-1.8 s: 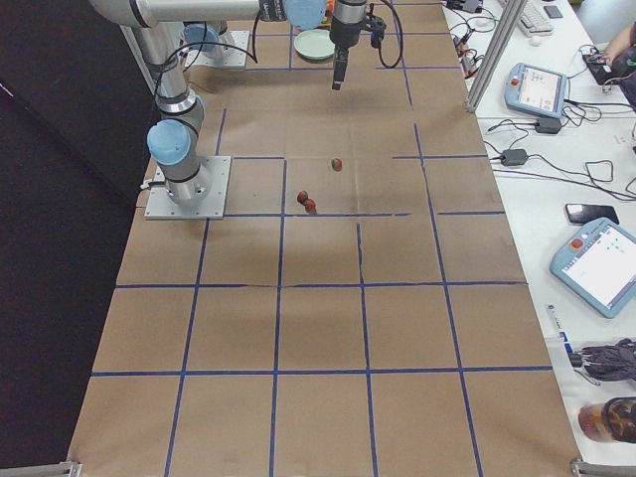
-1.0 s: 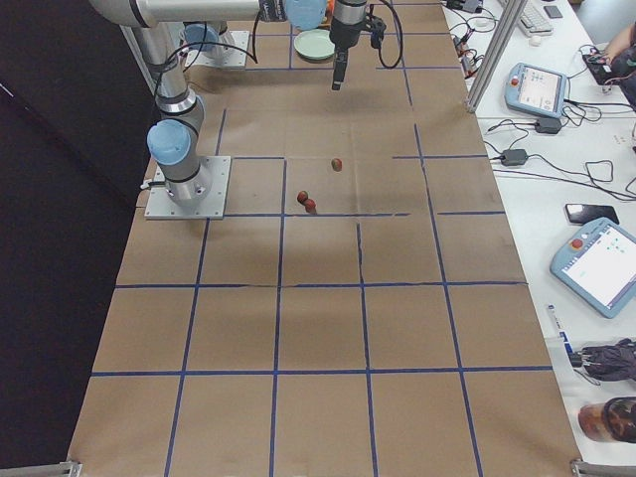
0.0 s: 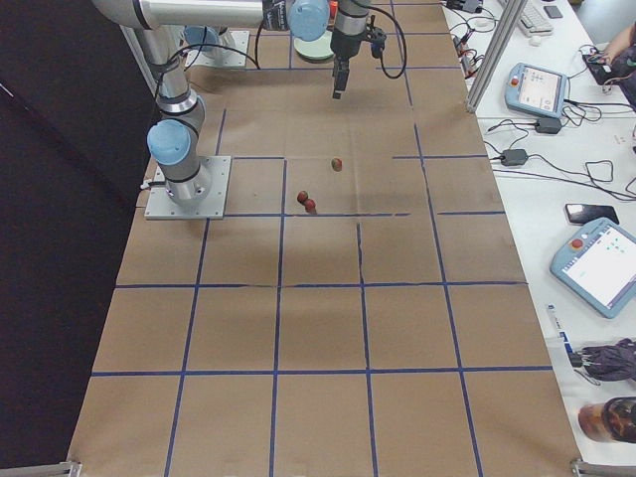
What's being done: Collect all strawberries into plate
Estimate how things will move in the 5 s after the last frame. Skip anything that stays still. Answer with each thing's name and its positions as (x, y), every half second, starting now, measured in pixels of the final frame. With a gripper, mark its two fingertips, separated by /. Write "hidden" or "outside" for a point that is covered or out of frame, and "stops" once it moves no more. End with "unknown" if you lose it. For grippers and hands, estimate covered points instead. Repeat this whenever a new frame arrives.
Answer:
red strawberry: (337, 164) (337, 164) (337, 164) (337, 164) (337, 165) (337, 165) (340, 153) (345, 133) (348, 117) (345, 108) (344, 104)
robot's right gripper: (336, 78)/(336, 98) (338, 100)/(339, 120) (336, 137)/(337, 155) (333, 151)/(333, 169) (335, 155)/(335, 172) (335, 161)/(335, 172) (343, 159)/(343, 166) (350, 137)/(350, 143) (348, 105)/(348, 111) (344, 98)/(344, 104) (345, 100)/(344, 107)

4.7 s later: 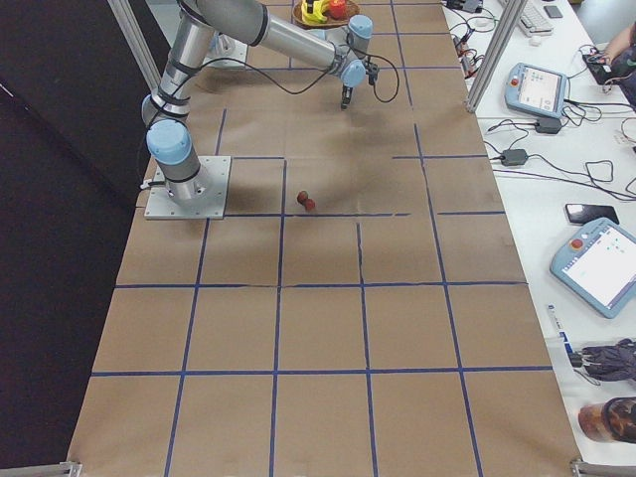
red strawberry: (344, 104) (345, 103) (346, 102) (346, 101) (346, 101) (346, 101) (346, 101) (346, 103) (347, 103) (349, 98) (337, 74)
robot's left gripper: (315, 3)/(311, 15) (314, 3)/(311, 15) (315, 3)/(312, 14) (321, 10)/(320, 21) (335, 39)/(335, 50) (345, 69)/(344, 80) (351, 87)/(351, 99) (348, 96)/(348, 108) (347, 98)/(347, 108) (348, 98)/(348, 102) (348, 61)/(346, 67)
robot's right gripper: (344, 102)/(343, 107) (345, 95)/(344, 104) (344, 82)/(342, 98) (338, 97)/(338, 115) (322, 128)/(322, 149) (311, 162)/(311, 184) (301, 170)/(300, 192) (303, 178)/(302, 199) (302, 180)/(301, 202) (302, 183)/(301, 202) (302, 189)/(302, 199)

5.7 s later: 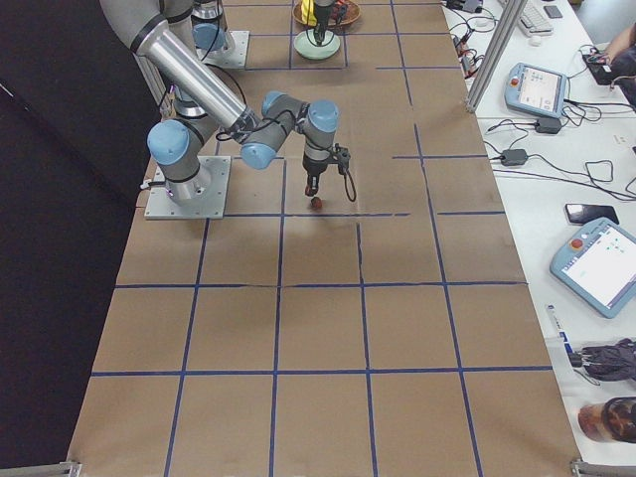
red strawberry: (319, 40) hidden hidden hidden hidden hidden hidden (301, 43) stops
red strawberry: (310, 192) (329, 154) (342, 125) (339, 116) (336, 107) hidden hidden hidden hidden hidden (337, 90)
robot's left gripper: (322, 40)/(319, 45) (316, 40)/(314, 45) (319, 35)/(314, 45) (322, 34)/(317, 46) (330, 37)/(324, 47) (330, 42)/(326, 53) (329, 53)/(328, 64) (332, 75)/(333, 87) (332, 95)/(333, 107) (332, 99)/(333, 108) (335, 96)/(336, 101)
robot's right gripper: (310, 187)/(310, 195) (332, 155)/(333, 163) (344, 111)/(345, 117) (338, 94)/(339, 100) (335, 100)/(335, 106) (339, 86)/(340, 102) (339, 94)/(341, 112) (334, 146)/(335, 168) (318, 180)/(319, 202) (314, 188)/(314, 210) (313, 196)/(313, 210)

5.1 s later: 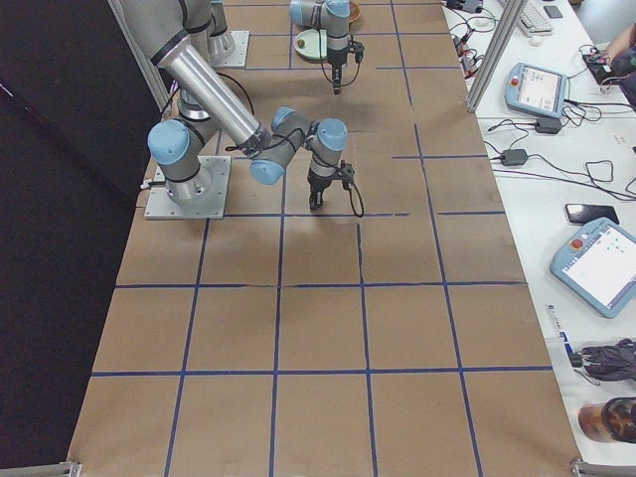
red strawberry: (337, 90) hidden hidden hidden hidden hidden hidden hidden hidden (308, 39) (308, 39)
red strawberry: (315, 205) (325, 176) (334, 148) (344, 119) (343, 112) (340, 108) stops
robot's left gripper: (336, 90)/(336, 95) (326, 51)/(325, 56) (317, 38)/(315, 43) (316, 34)/(313, 39) (317, 29)/(312, 40) (319, 32)/(315, 43) (321, 37)/(318, 49) (323, 44)/(322, 55) (333, 64)/(332, 76) (345, 92)/(342, 105) (342, 97)/(339, 109)
robot's right gripper: (312, 199)/(313, 209) (318, 193)/(318, 201) (332, 156)/(332, 163) (343, 116)/(343, 122) (337, 101)/(336, 107) (337, 98)/(336, 107) (340, 84)/(339, 101) (339, 92)/(340, 111) (334, 81)/(334, 100) (335, 66)/(336, 85) (340, 65)/(343, 84)

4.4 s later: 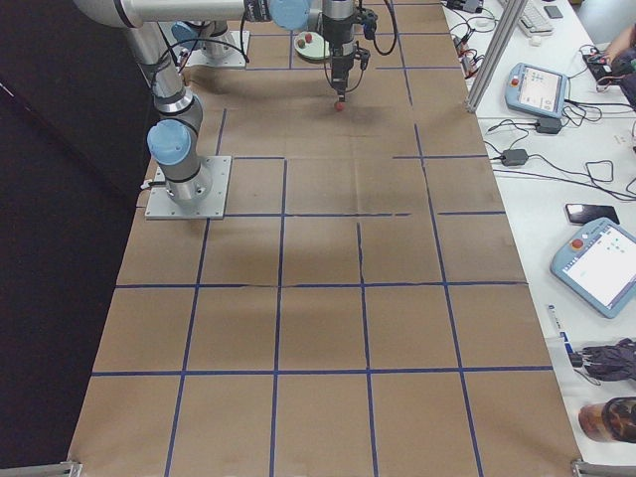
red strawberry: (339, 106) (339, 106) (339, 105) (336, 94) (327, 74) (319, 54) (312, 40) stops
robot's left gripper: (344, 89)/(342, 102) (343, 96)/(340, 109) (342, 99)/(339, 110) (343, 101)/(342, 106) (346, 72)/(345, 76) (326, 45)/(323, 48) (318, 39)/(316, 44) (323, 31)/(318, 42) (332, 18)/(329, 30) outside/(332, 11) outside/(325, 4)

